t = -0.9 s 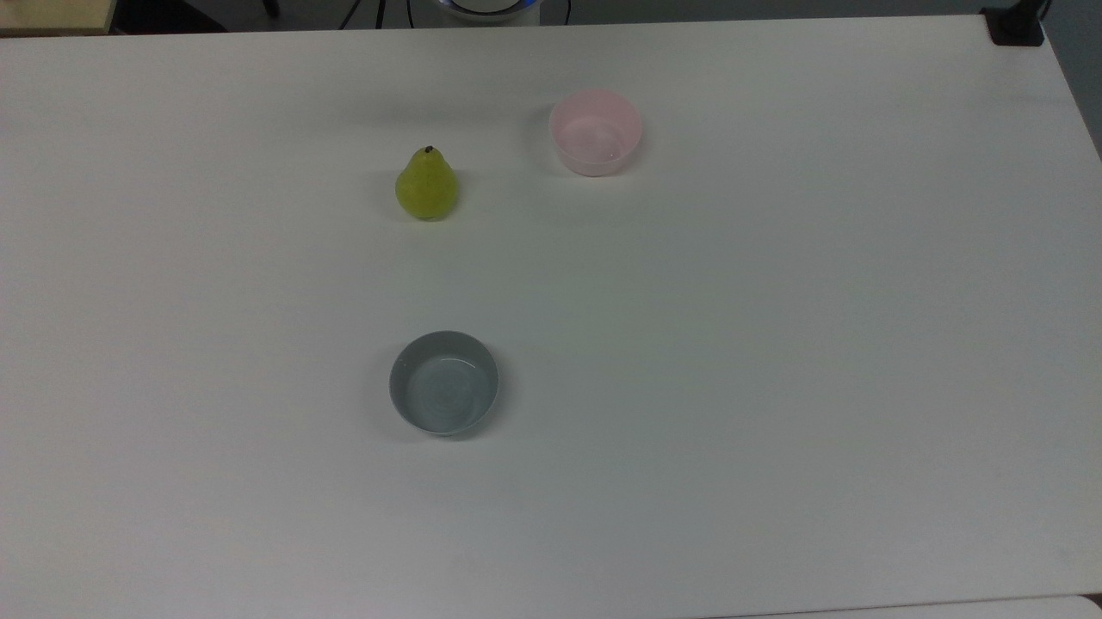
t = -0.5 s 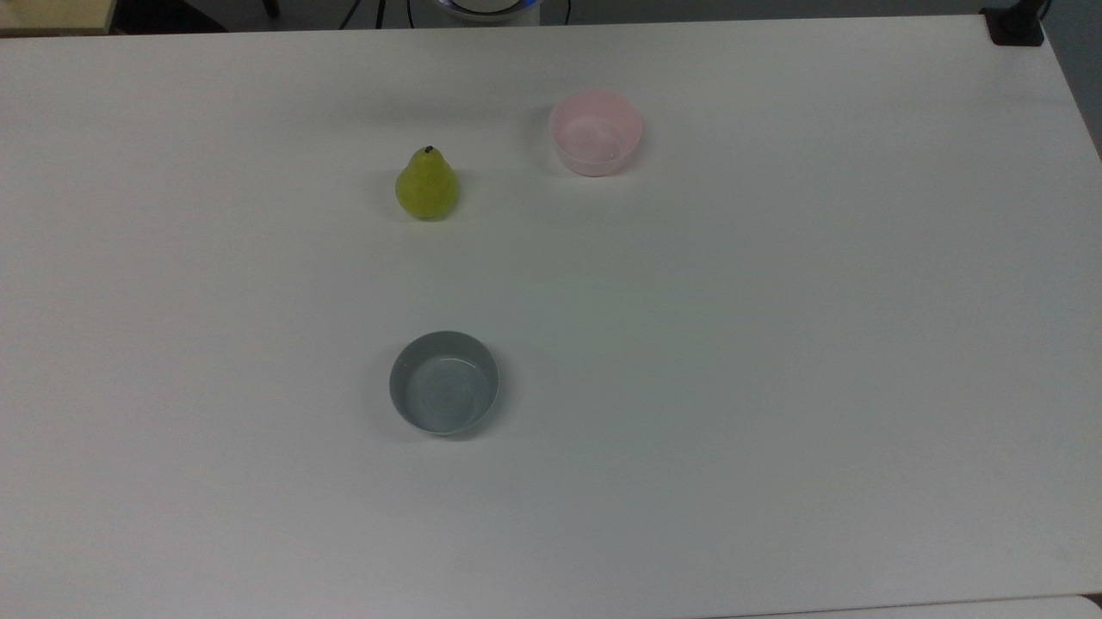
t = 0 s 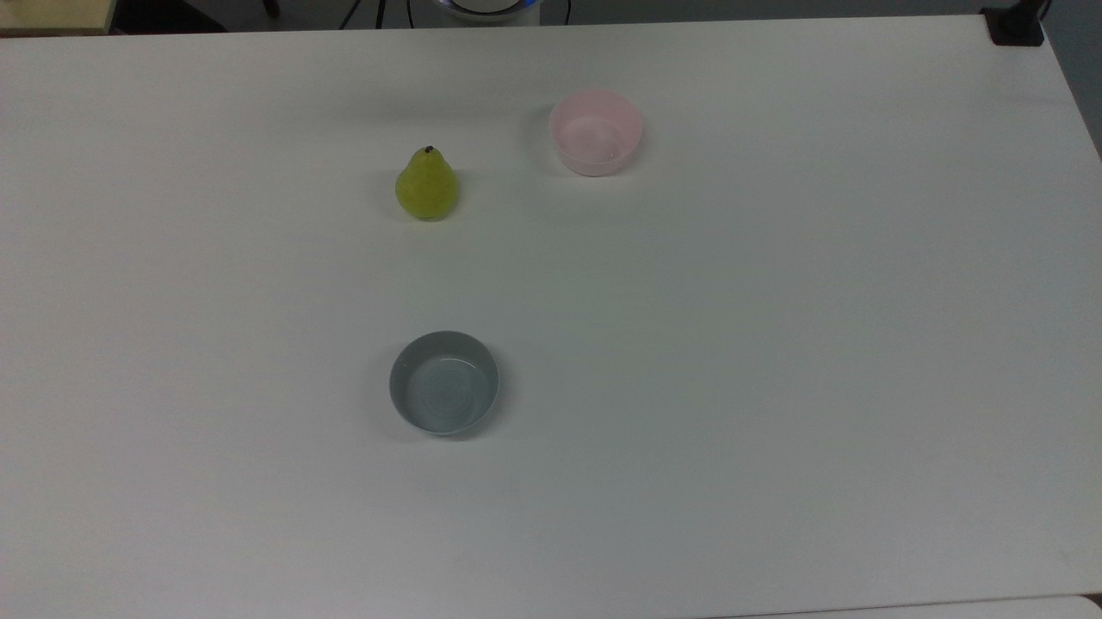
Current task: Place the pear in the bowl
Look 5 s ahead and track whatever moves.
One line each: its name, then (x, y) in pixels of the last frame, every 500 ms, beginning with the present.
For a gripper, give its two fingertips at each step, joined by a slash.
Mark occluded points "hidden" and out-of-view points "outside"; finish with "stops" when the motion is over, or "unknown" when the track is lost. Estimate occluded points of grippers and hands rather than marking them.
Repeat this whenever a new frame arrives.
gripper: outside outside outside outside (273, 17)/(363, 3) (391, 95)/(468, 74) (377, 161)/(448, 142) (379, 172)/(448, 153) (386, 180)/(452, 160) (403, 185)/(458, 170) (408, 187)/(456, 176)

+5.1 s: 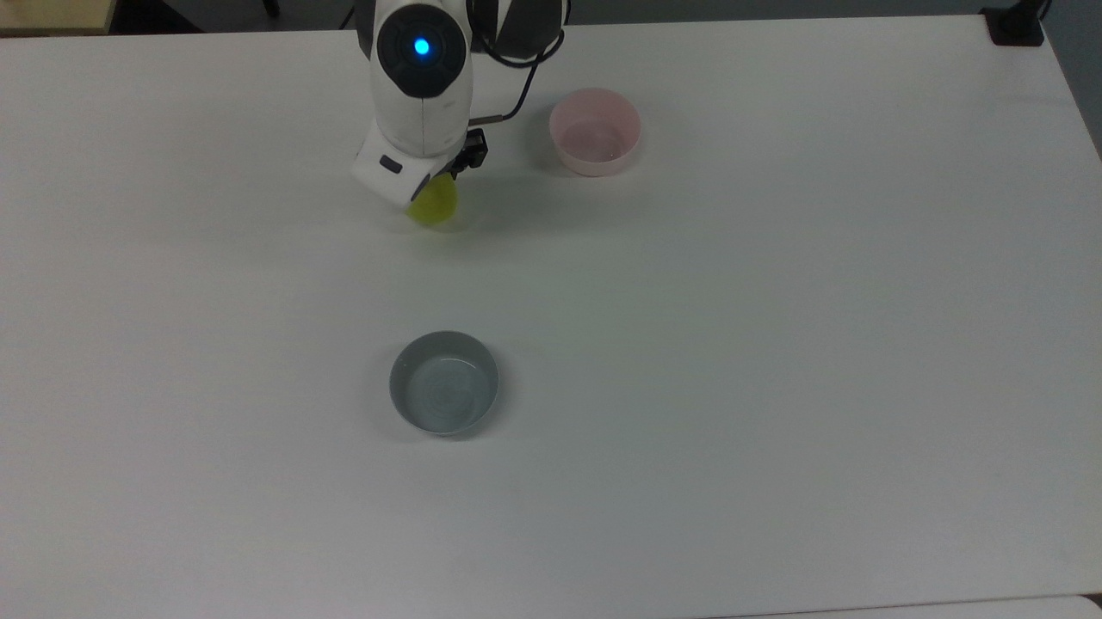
green pear: (427, 191) (389, 93) (476, 87) (580, 62) (606, 81) (600, 104) (592, 117) (604, 126) (610, 127) stops
gripper: (406, 185)/(454, 175) (359, 88)/(414, 77) (455, 82)/(506, 63) (576, 55)/(622, 30) (580, 74)/(623, 49) (573, 93)/(615, 68) (567, 108)/(608, 85) (558, 114)/(615, 83) (558, 113)/(619, 83) (547, 92)/(616, 68) (475, 55)/(558, 39)

